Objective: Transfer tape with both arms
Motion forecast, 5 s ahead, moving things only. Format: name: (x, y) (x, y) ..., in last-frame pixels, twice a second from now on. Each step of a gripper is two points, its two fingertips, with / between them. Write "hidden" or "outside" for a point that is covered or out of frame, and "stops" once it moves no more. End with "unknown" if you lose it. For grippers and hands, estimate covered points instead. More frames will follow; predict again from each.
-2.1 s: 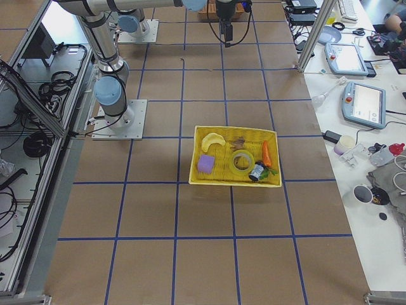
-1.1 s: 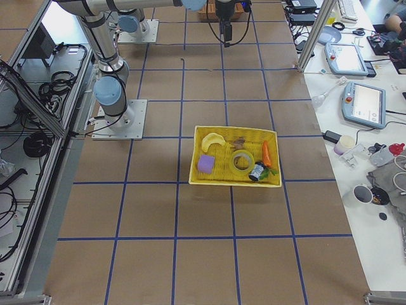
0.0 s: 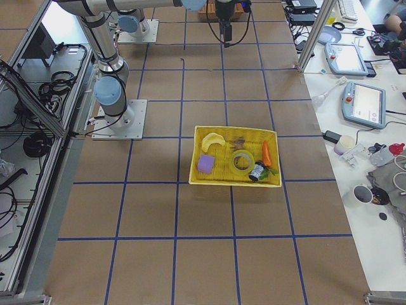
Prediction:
yellow tape roll: (242, 162) (242, 162) (242, 162) (242, 162) (242, 162) (242, 162) (242, 162) (242, 162) (243, 160) (245, 157) (248, 126)
robot's right gripper: (223, 34)/(227, 47) (223, 34)/(227, 47) (223, 34)/(227, 47) (224, 35)/(227, 47) (231, 51)/(235, 64) (240, 92)/(247, 108) (242, 134)/(251, 151) (237, 144)/(245, 159) (238, 152)/(240, 156) (243, 134)/(245, 137) (246, 94)/(248, 97)

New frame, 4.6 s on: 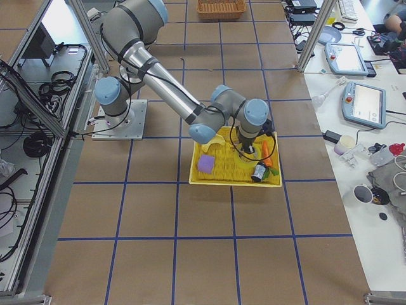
yellow tape roll: (246, 157) (248, 121) (251, 85) (253, 67) stops
robot's left gripper: outside outside outside outside outside outside outside (238, 5)/(239, 13) (251, 29)/(255, 37) (255, 50)/(259, 59) (256, 55)/(258, 63)
robot's right gripper: (244, 129)/(246, 132) (246, 89)/(247, 92) (250, 65)/(250, 68) (256, 56)/(256, 59) (255, 57)/(256, 62) (254, 44)/(255, 55) (235, 33)/(237, 45) (212, 32)/(214, 43) (220, 37)/(223, 50) (226, 36)/(228, 48) (226, 36)/(229, 48)

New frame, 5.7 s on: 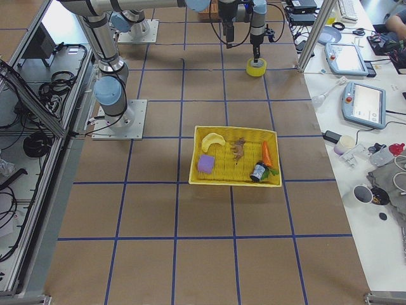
yellow tape roll: (256, 67) (256, 40) hidden hidden hidden hidden hidden hidden hidden hidden hidden
robot's left gripper: (257, 58)/(258, 60) (256, 30)/(257, 32) (243, 3)/(243, 4) outside outside (228, 1)/(227, 3) outside outside outside outside outside

